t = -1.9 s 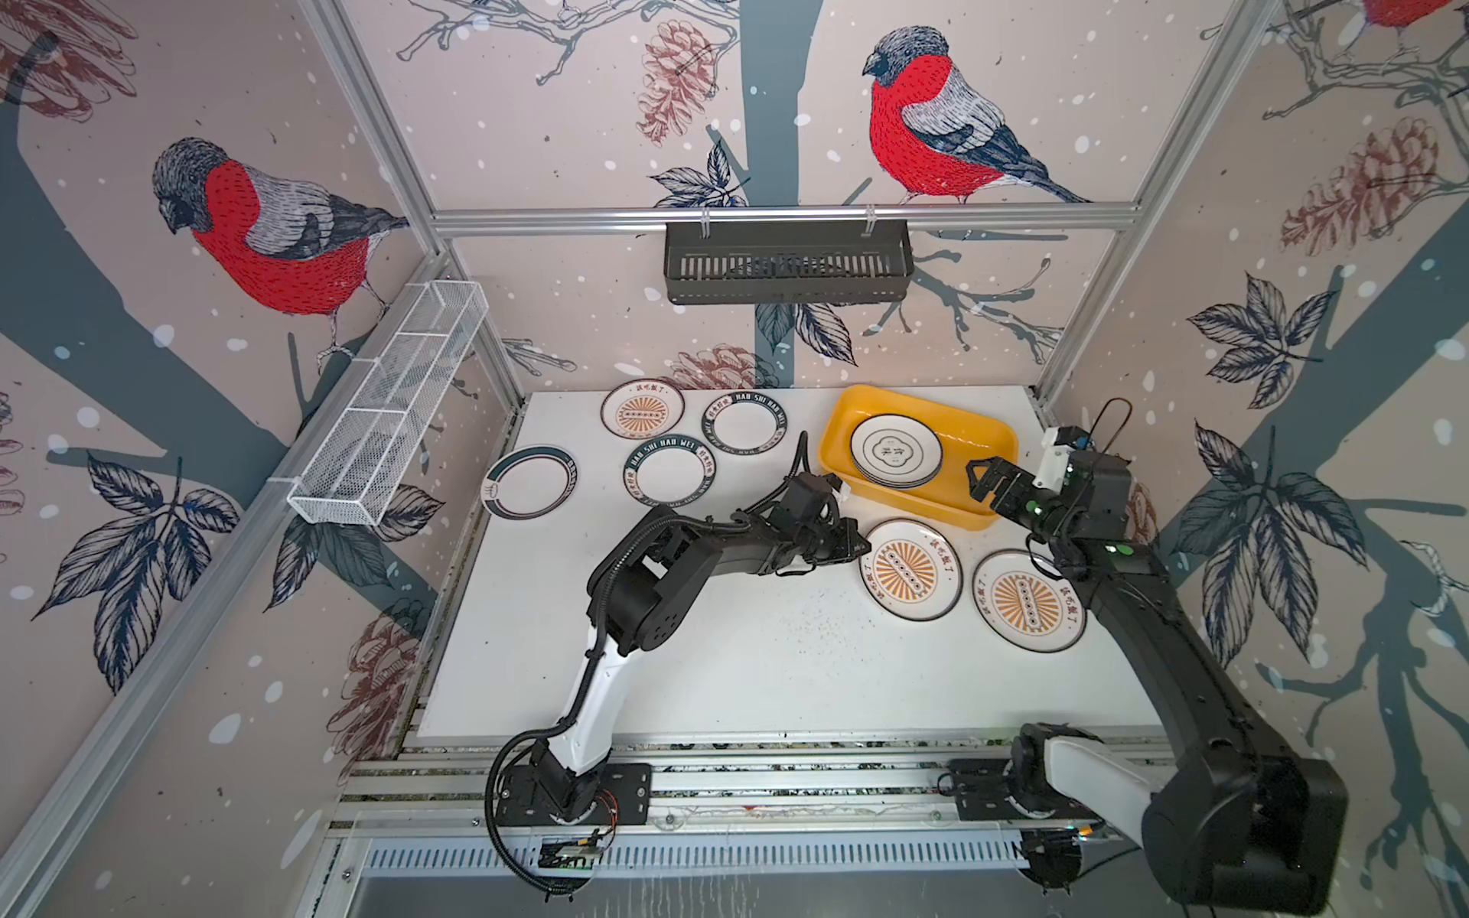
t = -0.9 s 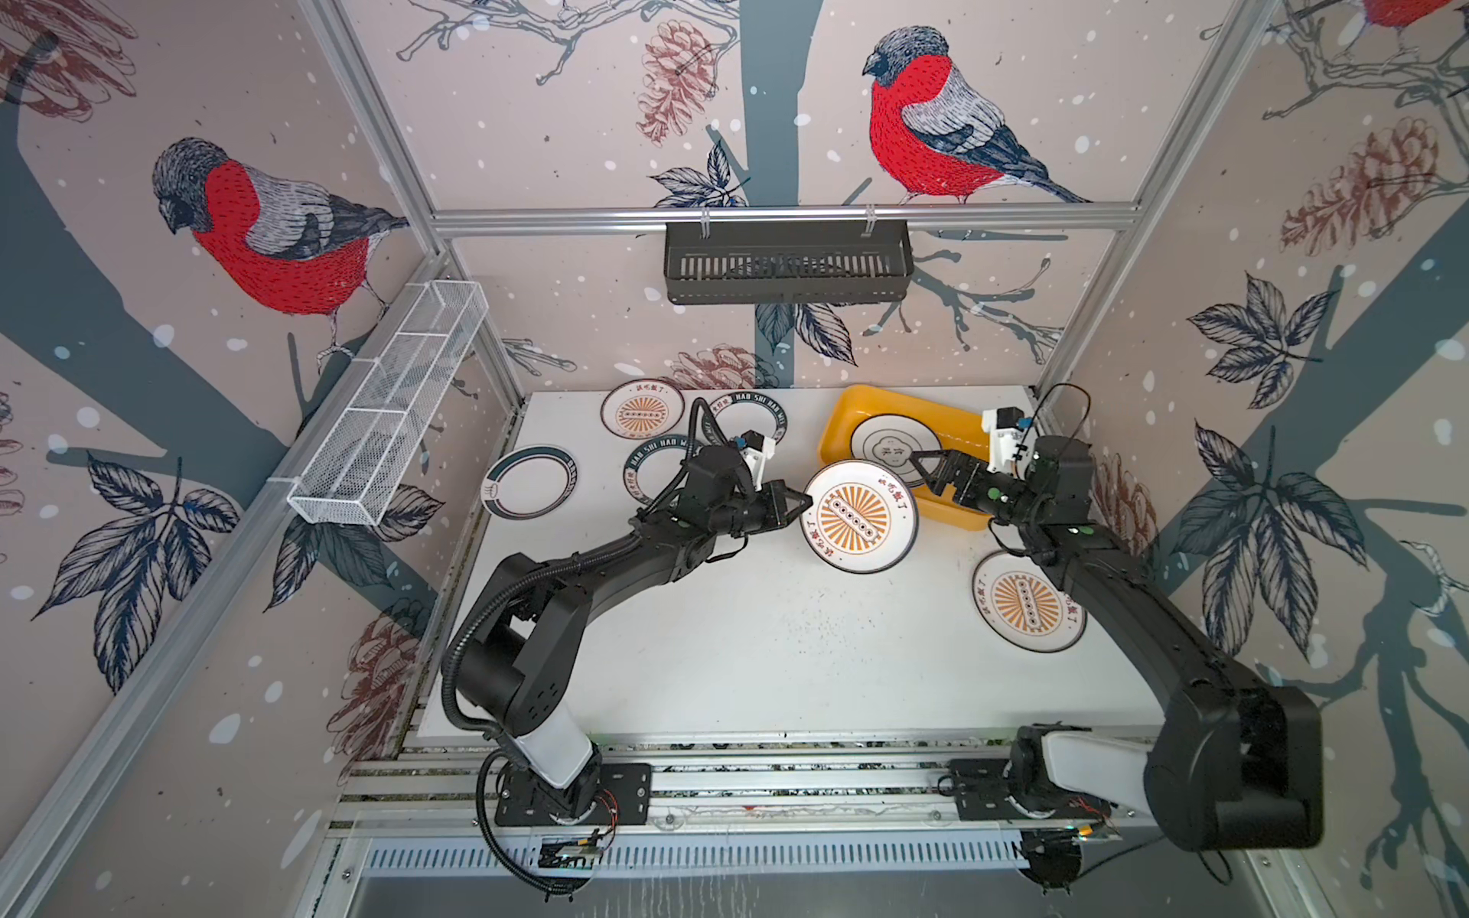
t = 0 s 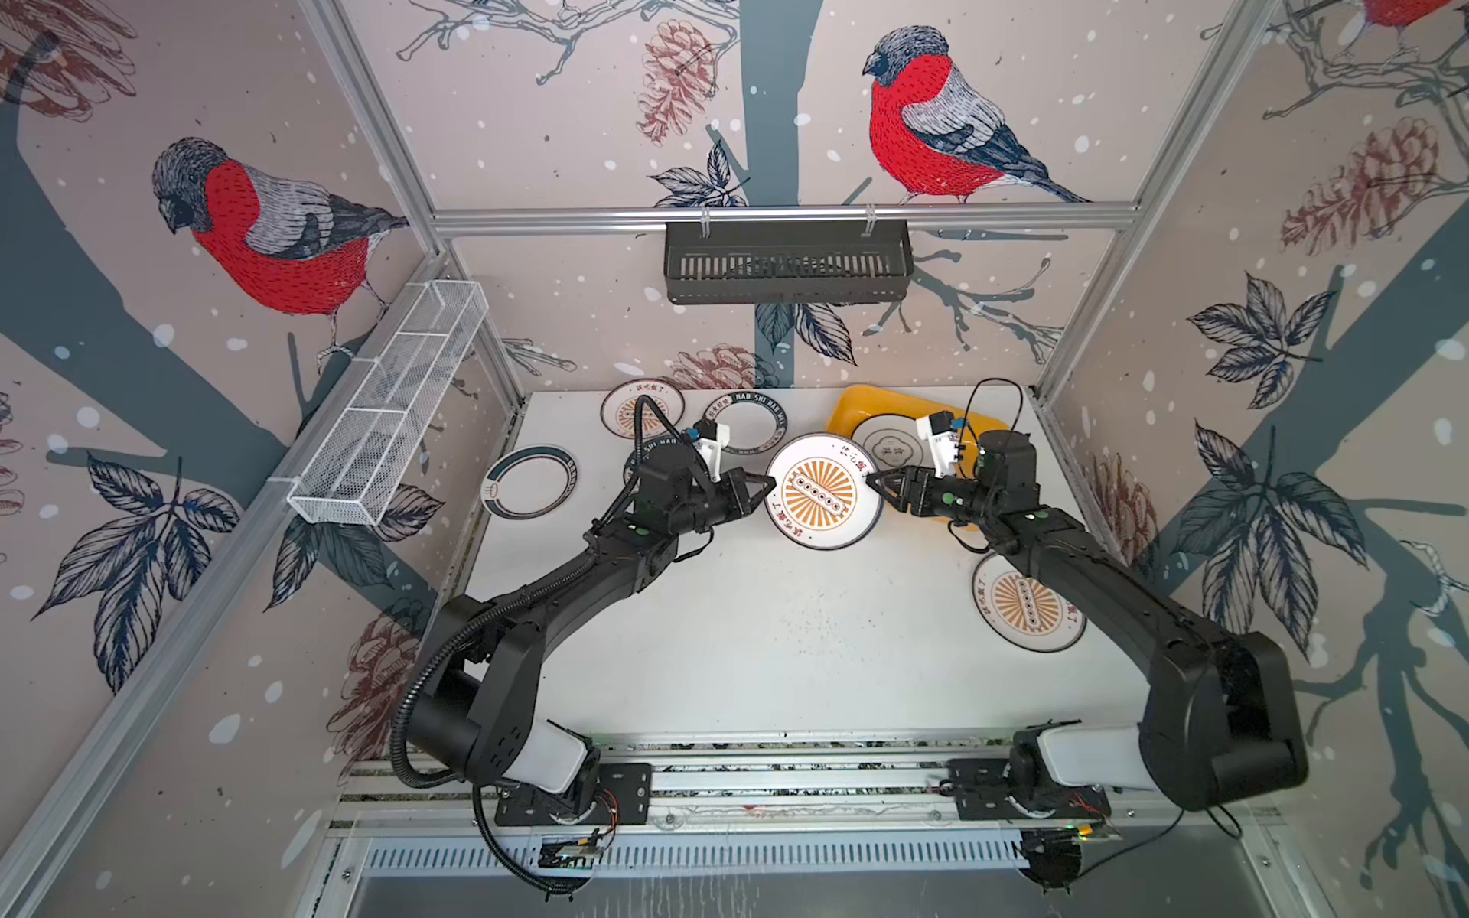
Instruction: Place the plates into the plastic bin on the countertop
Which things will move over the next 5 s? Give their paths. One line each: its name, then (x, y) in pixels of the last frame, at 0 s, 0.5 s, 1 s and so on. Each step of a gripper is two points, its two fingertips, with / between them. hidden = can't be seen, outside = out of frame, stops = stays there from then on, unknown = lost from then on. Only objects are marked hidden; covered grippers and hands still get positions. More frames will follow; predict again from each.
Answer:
white plate with orange sunburst: (824, 491) (822, 491) (826, 494) (842, 483) (872, 456) (891, 437) (896, 431) (893, 437) stops
robot's left gripper: (773, 482)/(774, 482) (773, 483)/(774, 483) (761, 483)/(783, 474) (742, 483)/(778, 475) (773, 499)/(815, 502) (785, 503)/(826, 506) (784, 505)/(825, 505) (785, 505)/(827, 504) (783, 507)/(825, 505) (780, 510)/(822, 509) (783, 517)/(825, 518)
robot's right gripper: (869, 479)/(883, 480) (872, 484)/(875, 485) (873, 484)/(874, 484) (890, 478)/(891, 479) (921, 458)/(922, 459) (938, 441)/(938, 442) (937, 439)/(938, 440) (936, 444)/(937, 445) (934, 448)/(939, 453) (939, 445)/(947, 453) (946, 433)/(972, 454)

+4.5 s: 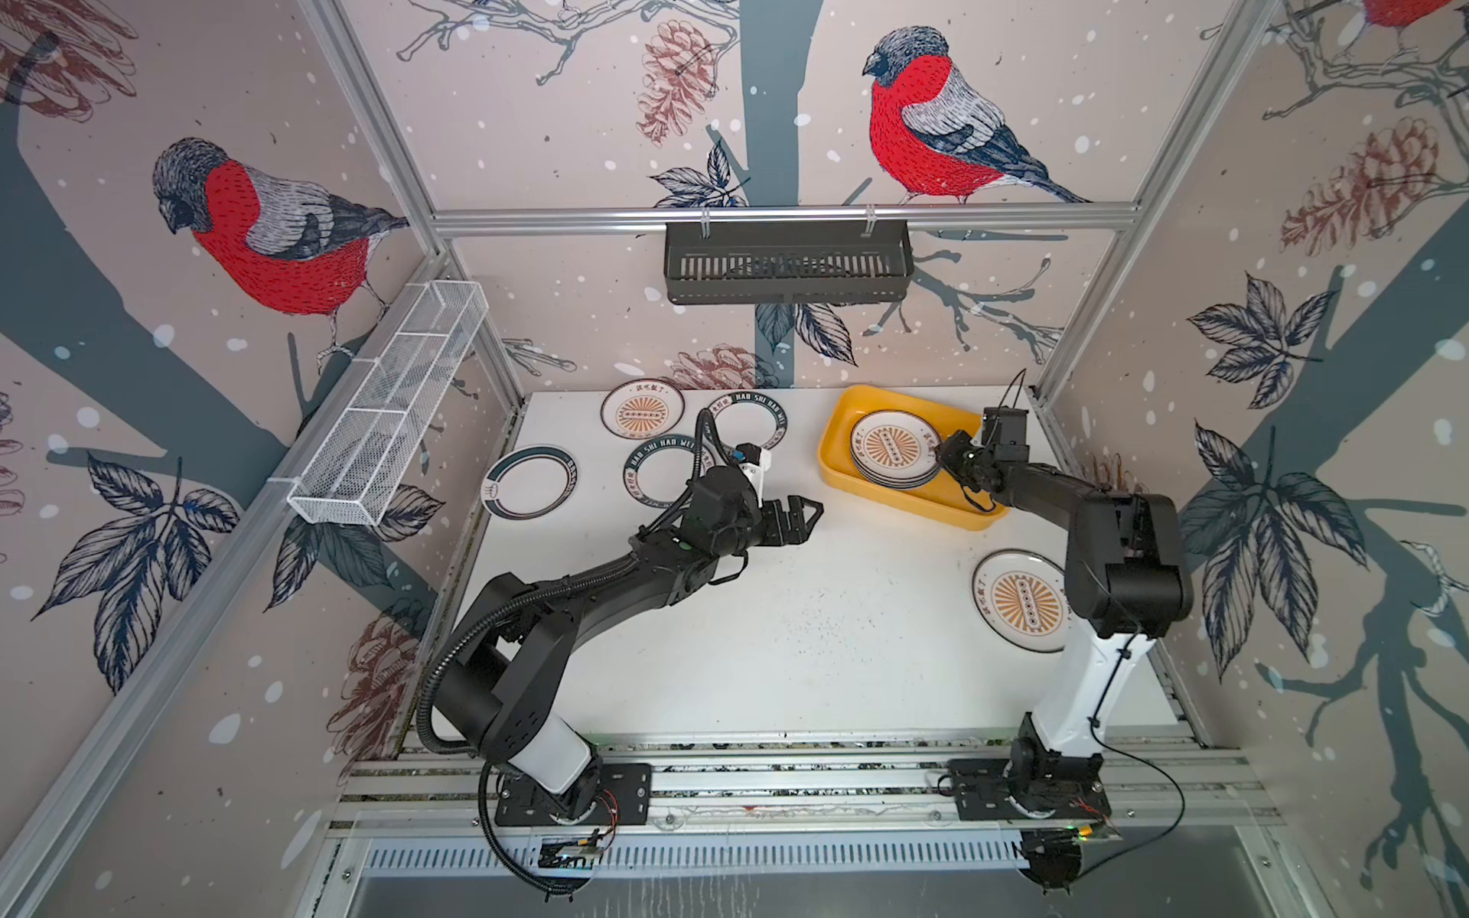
white plate with orange sunburst: (1028, 599) (1028, 599) (1028, 599) (1028, 599) (1021, 597) (996, 591) (964, 584) (934, 577) (915, 574) stops
robot's left gripper: (780, 510)/(822, 509) (783, 517)/(825, 518) (814, 524)/(854, 529) (828, 522)/(868, 530) (833, 529)/(872, 536) (842, 538)/(880, 544) (846, 546)/(884, 548) (854, 552)/(888, 552) (866, 555)/(890, 553) (869, 561)/(880, 560) (874, 561)/(875, 560)
robot's right gripper: (939, 445)/(947, 453) (946, 433)/(972, 454) (1015, 484)/(1048, 525) (1088, 540)/(1111, 594) (1071, 550)/(1092, 602) (1027, 536)/(1055, 579) (987, 538)/(1017, 576) (952, 535)/(983, 567) (930, 533)/(961, 561) (930, 529)/(962, 557) (932, 520)/(965, 547)

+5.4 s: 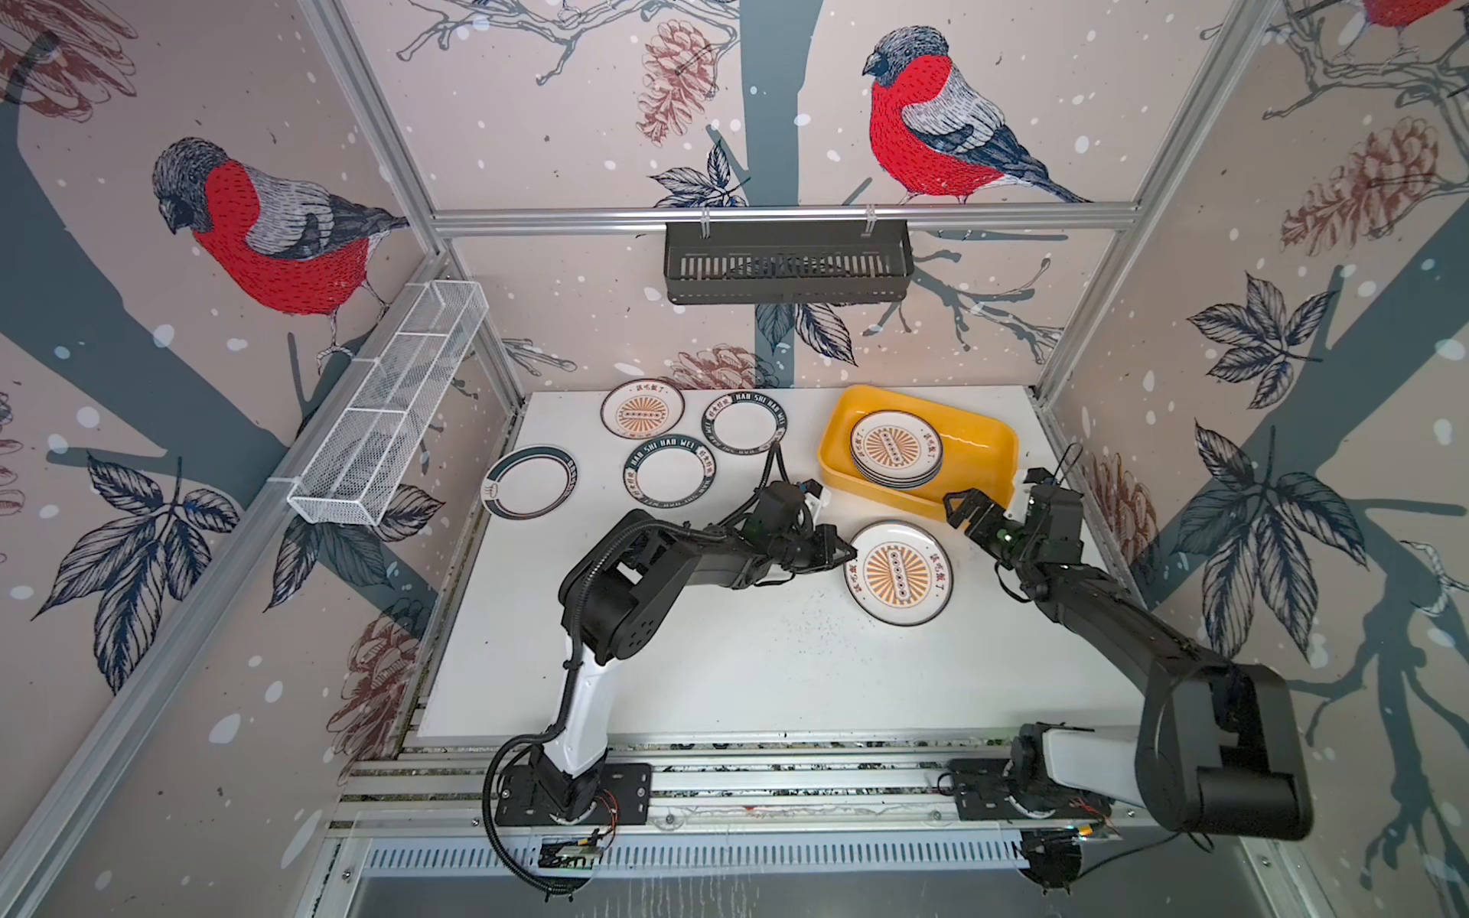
white plate with orange sunburst: (897, 571) (865, 514) (849, 500) (835, 487) (835, 486) (833, 484) (870, 459) (907, 434) stops
robot's left gripper: (854, 554)/(856, 553) (818, 504)/(820, 503) (795, 486)/(797, 486) (788, 481)/(789, 481) (787, 480)/(788, 479) (770, 475)/(788, 468) (738, 488)/(773, 484) stops
robot's right gripper: (948, 495)/(982, 522) (935, 463)/(968, 480) (887, 473)/(912, 477) (876, 484)/(891, 487) (878, 488)/(882, 489) (878, 484)/(879, 485) (911, 466)/(912, 467) (948, 445)/(949, 446) (944, 443)/(945, 444) stops

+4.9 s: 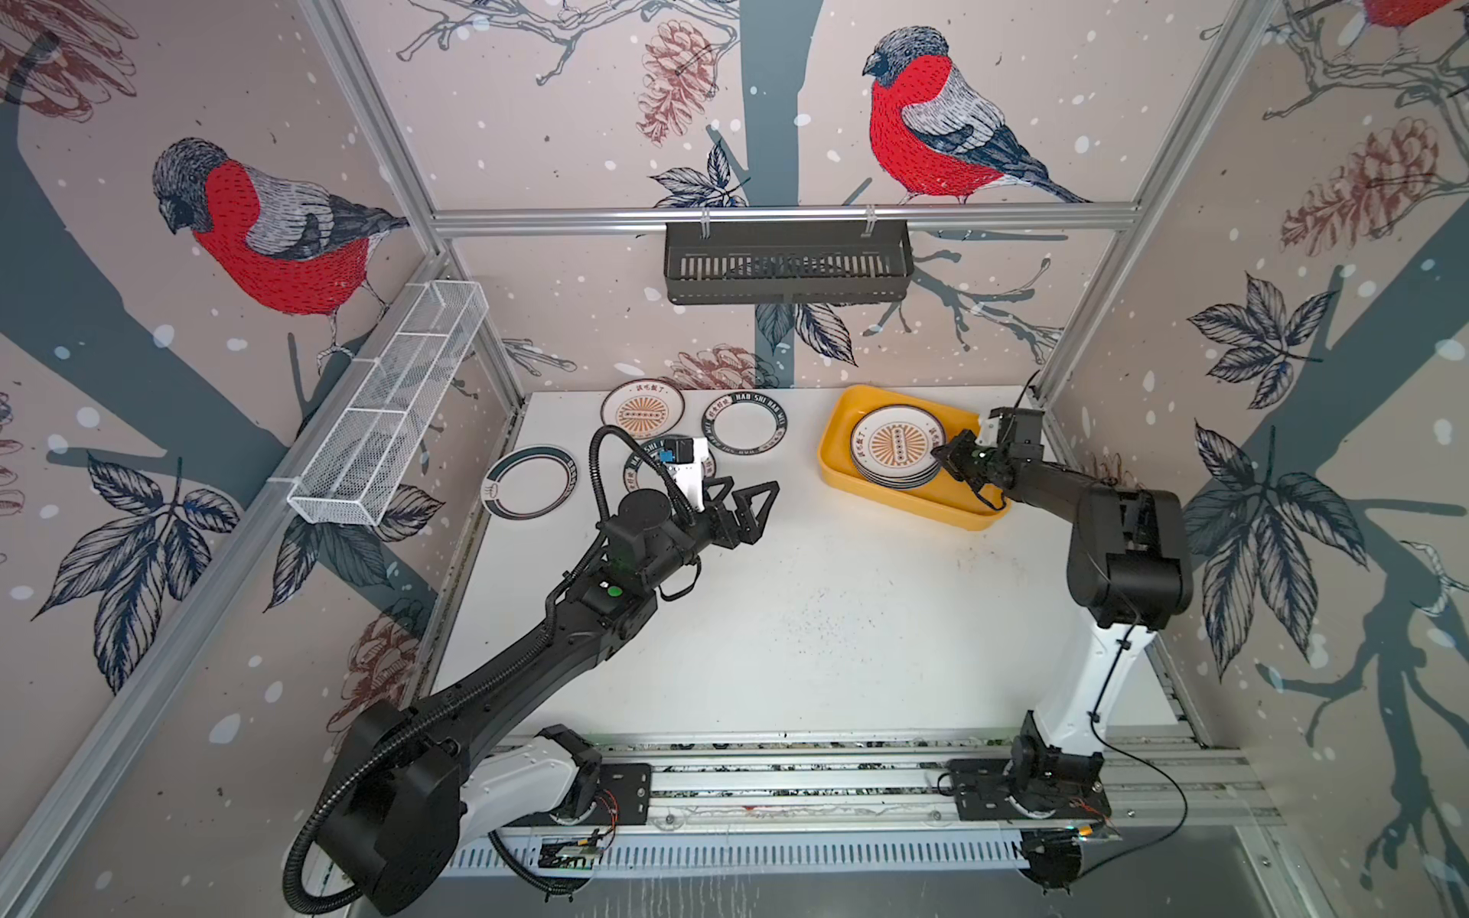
robot's left gripper: (733, 479)/(775, 485) (731, 480)/(773, 485) (732, 482)/(774, 486) (732, 483)/(775, 487) (732, 484)/(774, 489) (732, 485)/(774, 490) (726, 490)/(769, 494) (723, 493)/(765, 497) (712, 501)/(754, 499) (661, 525)/(700, 503) (629, 541)/(663, 511)
robot's right gripper: (936, 449)/(937, 450) (936, 447)/(936, 448) (937, 444)/(938, 445) (934, 444)/(935, 445) (932, 446)/(937, 452) (929, 443)/(940, 454) (925, 441)/(941, 456) (913, 432)/(946, 455) (901, 438)/(935, 456) (880, 452)/(913, 463) (865, 449)/(898, 454)

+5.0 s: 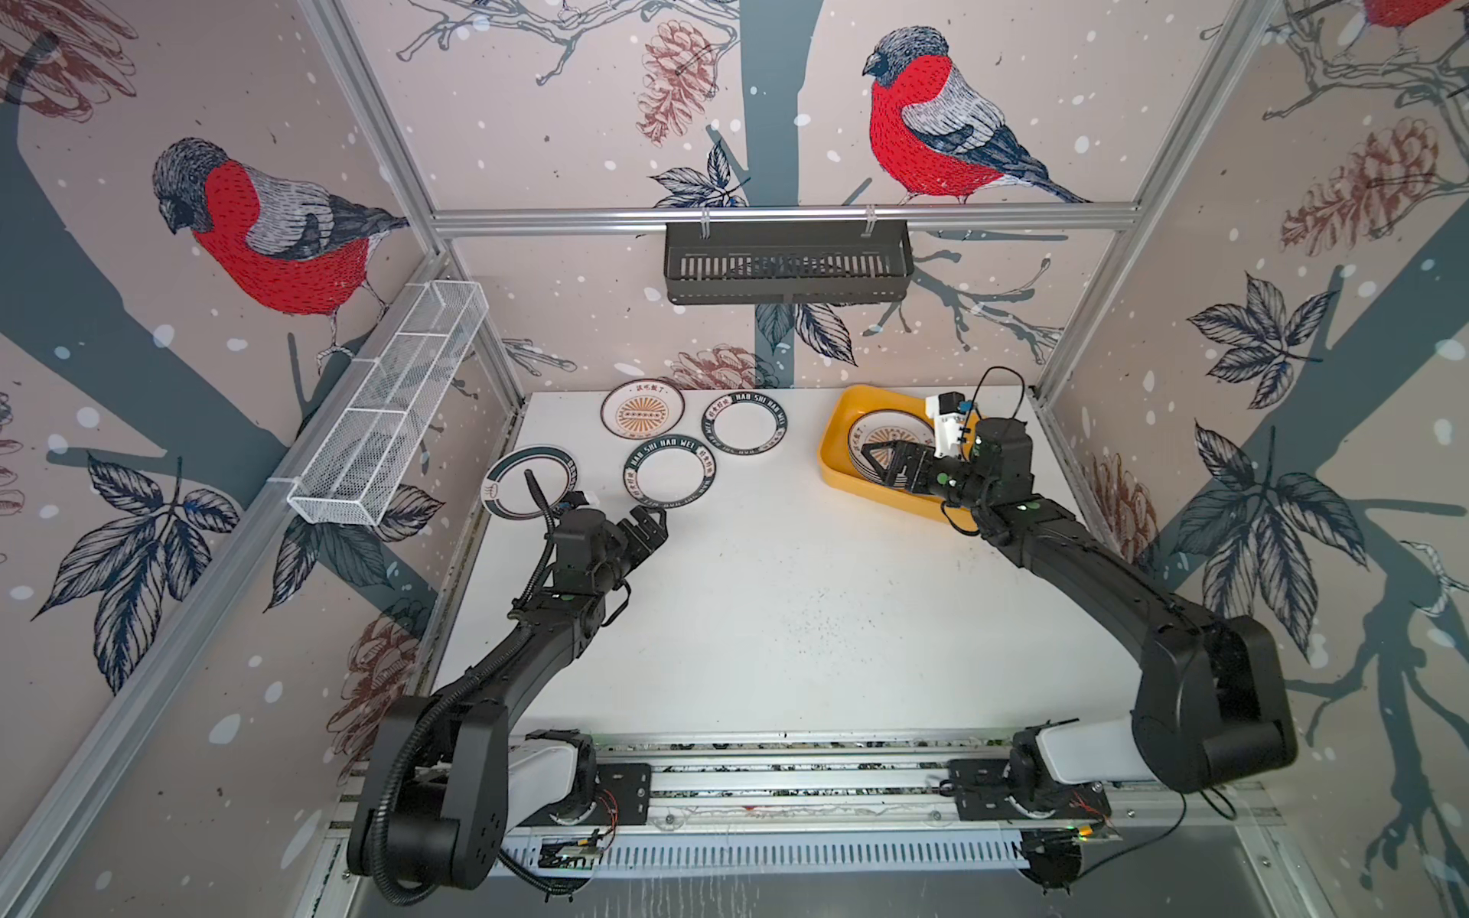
white plate with dark green rim: (670, 470) (670, 470) (670, 470) (670, 470) (672, 470) (680, 472) (689, 474) (713, 472) (739, 468) (752, 467) (767, 461)
robot's left gripper: (628, 542)/(661, 511) (629, 529)/(658, 495) (635, 520)/(660, 490) (635, 500)/(654, 476) (640, 497)/(644, 490) (641, 497)/(643, 495) (643, 500)/(644, 498) (672, 487)/(673, 486) (692, 480)/(694, 479) (704, 477)/(705, 476) (719, 471)/(720, 470)
robot's right gripper: (865, 449)/(897, 454) (852, 439)/(884, 441) (847, 432)/(880, 433) (850, 430)/(884, 432) (854, 430)/(890, 434) (858, 433)/(893, 437) (861, 447)/(895, 450) (849, 459)/(881, 455) (826, 472)/(855, 467) (811, 471)/(838, 468) (811, 471)/(824, 471)

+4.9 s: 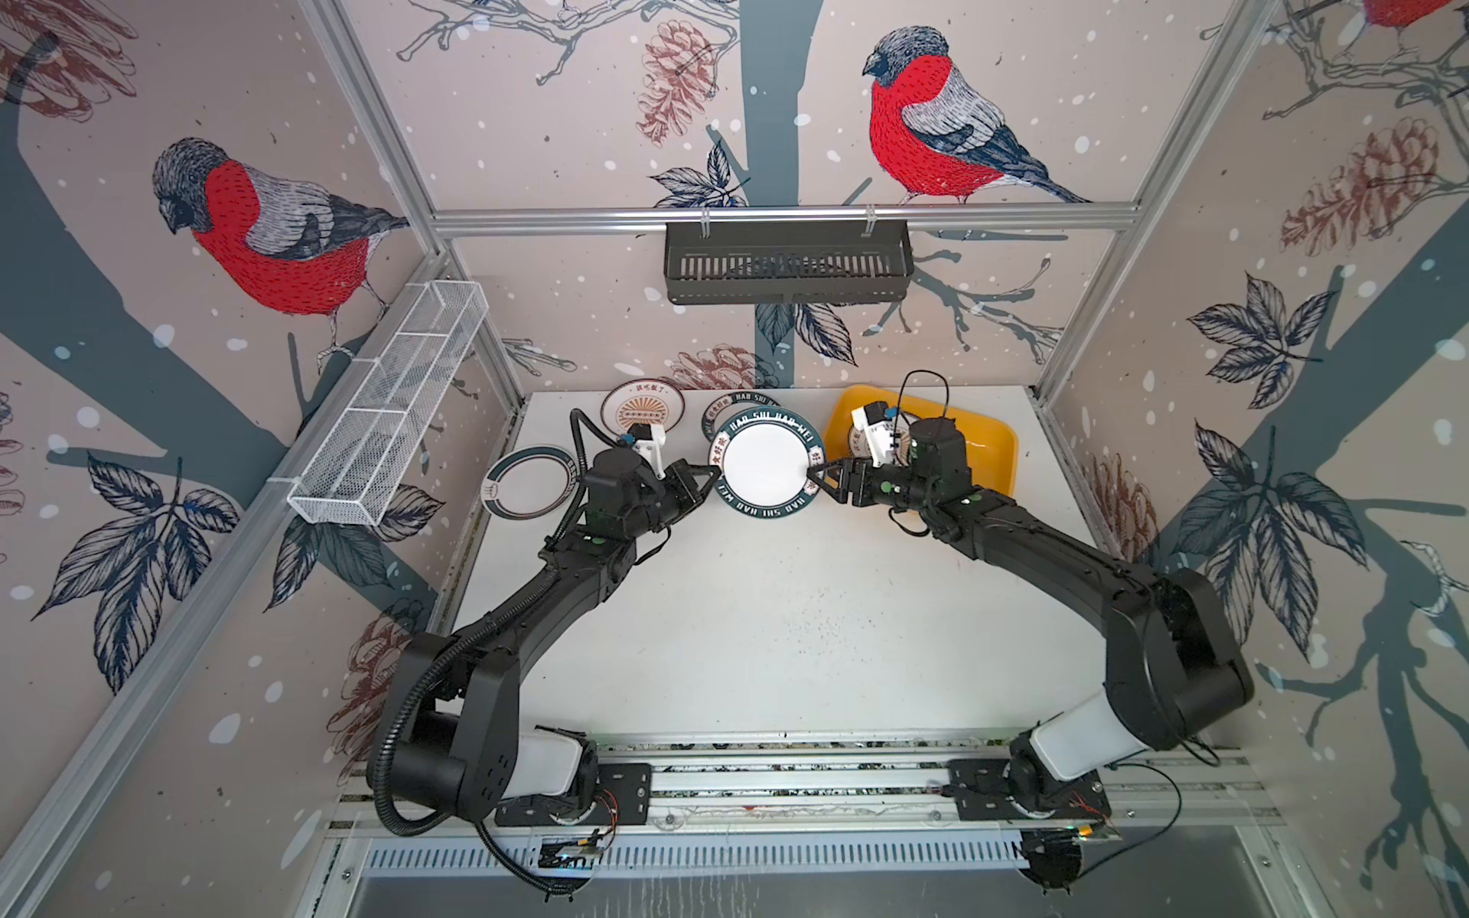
white plate with dark green rim: (767, 461) (769, 462) (770, 463) (797, 453) (853, 437) (885, 434) (897, 436) stops
robot's left gripper: (717, 471)/(719, 470) (720, 470)/(722, 469) (713, 474)/(730, 461) (701, 484)/(726, 466) (723, 487)/(756, 478) (767, 486)/(799, 490) stops
robot's right gripper: (809, 472)/(826, 471) (815, 470)/(818, 470) (818, 469)/(819, 469) (841, 463)/(842, 464) (896, 451)/(897, 451) (929, 449)/(930, 450) stops

